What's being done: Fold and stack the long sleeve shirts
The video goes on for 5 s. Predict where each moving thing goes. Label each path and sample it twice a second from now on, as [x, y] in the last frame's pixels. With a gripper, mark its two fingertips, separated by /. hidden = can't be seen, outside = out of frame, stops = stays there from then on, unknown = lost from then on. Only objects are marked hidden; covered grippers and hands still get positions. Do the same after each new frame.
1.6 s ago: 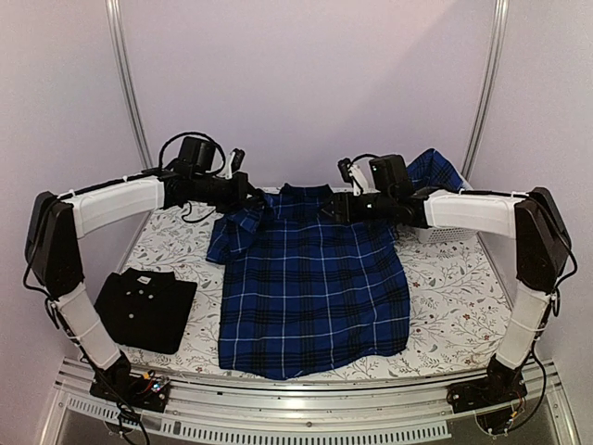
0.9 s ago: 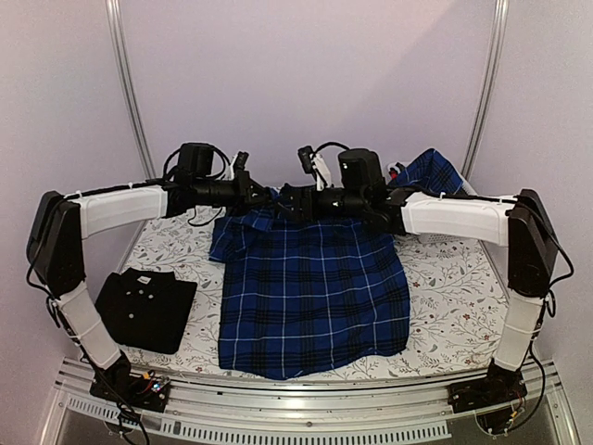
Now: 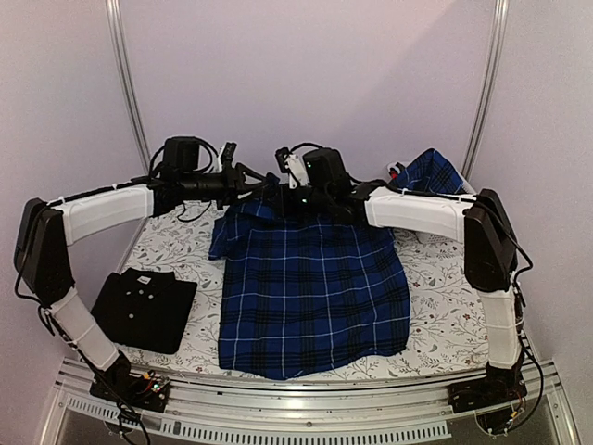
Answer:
blue plaid long sleeve shirt: [318, 270] [320, 269] [323, 268] [324, 268] [324, 269] [319, 270] [316, 269] [323, 264] [332, 261] stops
robot's left gripper: [260, 191]/[267, 181] [227, 238]/[238, 229] [221, 306]/[237, 299] [216, 331]/[233, 325] [224, 338]/[232, 335] [212, 329]/[212, 329] [213, 311]/[213, 311] [241, 311]/[241, 311] [263, 314]/[275, 314] [254, 315]/[268, 315] [265, 253]/[276, 249]
robot's right gripper: [268, 198]/[269, 198] [314, 172]/[315, 172] [349, 170]/[350, 170] [363, 173]/[364, 173] [345, 189]/[346, 189] [316, 237]/[317, 237] [307, 219]/[308, 219] [347, 144]/[348, 143] [367, 145]/[368, 145] [365, 150]/[366, 150] [378, 152]/[379, 152]

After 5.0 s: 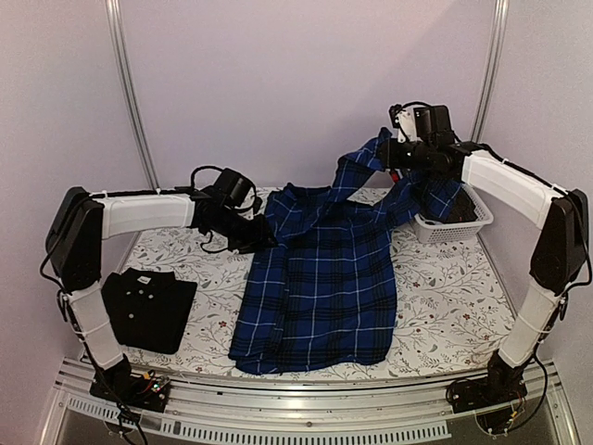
robot's left gripper: [265, 249]/[276, 245] [274, 207]/[283, 203] [278, 211]/[284, 207] [263, 206]/[268, 200] [273, 206]/[278, 201] [279, 203]/[285, 197] [283, 187]/[288, 181] [283, 196]/[288, 189] [265, 199]/[273, 189] [248, 201]/[258, 190] [239, 247]/[252, 241]
robot's right gripper: [377, 154]/[378, 154] [365, 198]/[366, 198] [352, 214]/[353, 214] [323, 239]/[324, 238] [321, 244]/[322, 244] [325, 221]/[326, 221] [329, 226]/[330, 225] [297, 261]/[298, 260] [274, 293]/[285, 286] [270, 280]/[287, 269] [278, 255]/[290, 250]

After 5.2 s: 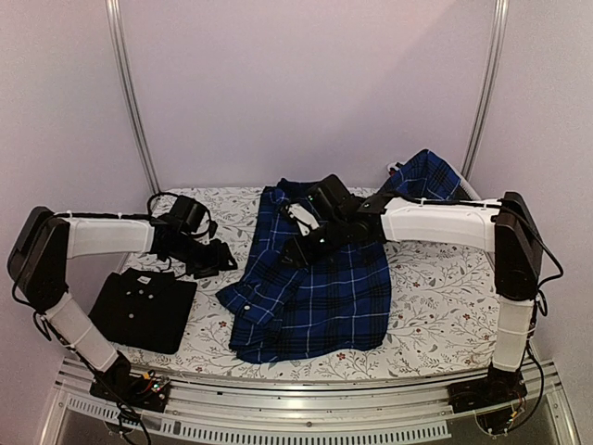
robot's left gripper: [220, 273]/[237, 267] [222, 292]/[237, 288] [230, 305]/[234, 305] [234, 302]/[235, 302] [233, 303]/[235, 303] [235, 301]/[236, 301] [235, 296]/[237, 296] [234, 296]/[236, 296] [219, 298]/[229, 295] [220, 303]/[233, 300] [215, 305]/[229, 301]
robot's right gripper: [278, 264]/[292, 258] [289, 282]/[302, 276] [287, 287]/[301, 279] [255, 320]/[267, 306] [256, 325]/[265, 315] [264, 316]/[264, 316] [263, 296]/[263, 296] [256, 316]/[264, 305] [253, 330]/[264, 315] [259, 329]/[267, 319] [264, 320]/[264, 320]

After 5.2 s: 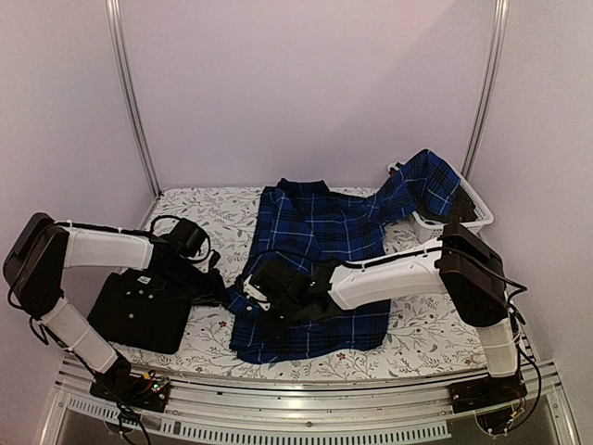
blue plaid long sleeve shirt: [323, 263] [324, 263] [324, 263] [324, 263] [324, 263] [324, 263] [315, 275] [307, 283] [306, 280] [306, 280] [303, 276]
robot's left gripper: [221, 304]/[230, 302] [240, 289]/[240, 289] [243, 310]/[243, 310] [234, 309]/[247, 307] [225, 314]/[241, 309] [241, 321]/[247, 319] [228, 338]/[228, 338] [214, 343]/[224, 339] [227, 271]/[241, 266] [265, 216]/[274, 211] [264, 223]/[271, 217]
robot's right gripper: [263, 318]/[263, 318] [273, 311]/[273, 311] [278, 329]/[278, 329] [280, 339]/[290, 326] [286, 257]/[300, 250] [277, 253]/[289, 248] [268, 238]/[279, 235] [258, 233]/[266, 232] [288, 222]/[295, 224] [291, 199]/[300, 202] [307, 212]/[319, 212]

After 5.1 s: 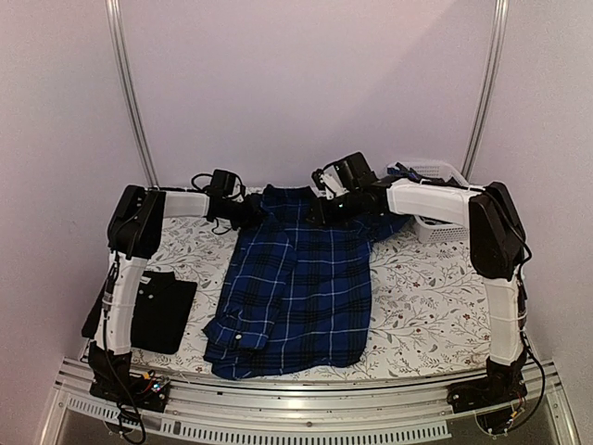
blue plaid long sleeve shirt: [302, 274] [298, 271] [295, 269] [295, 268] [294, 266] stops
robot's left gripper: [258, 221]/[265, 215] [247, 215]/[257, 208] [255, 197]/[267, 190] [238, 216]/[250, 209] [241, 210]/[249, 206] [237, 206]/[246, 201] [244, 193]/[251, 188] [247, 199]/[252, 196] [250, 194]/[250, 194] [248, 201]/[248, 201] [246, 200]/[246, 200]
robot's right gripper: [303, 222]/[315, 221] [339, 219]/[353, 219] [334, 242]/[348, 242] [332, 291]/[345, 289] [332, 312]/[345, 309] [333, 314]/[347, 311] [327, 298]/[342, 295] [289, 255]/[302, 254] [280, 245]/[292, 245] [275, 240]/[287, 241] [281, 243]/[282, 243]

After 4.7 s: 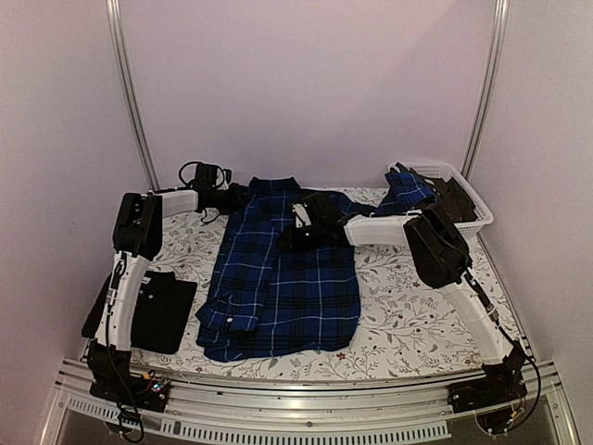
robot's left gripper: [248, 200]/[248, 200] [243, 200]/[243, 200] [233, 193]/[243, 186] [221, 181]/[233, 173] [255, 243]/[266, 237] [256, 281]/[267, 276] [249, 289]/[260, 284] [243, 292]/[254, 288] [250, 266]/[264, 261] [252, 252]/[270, 246] [249, 242]/[266, 235]
robot's right gripper: [278, 243]/[284, 243] [282, 242]/[282, 242] [279, 242]/[289, 242] [289, 223]/[304, 223] [327, 272]/[341, 270] [327, 307]/[341, 303] [331, 334]/[342, 328] [343, 332]/[359, 325] [394, 209]/[416, 215] [417, 181]/[434, 197] [416, 185]/[424, 198]

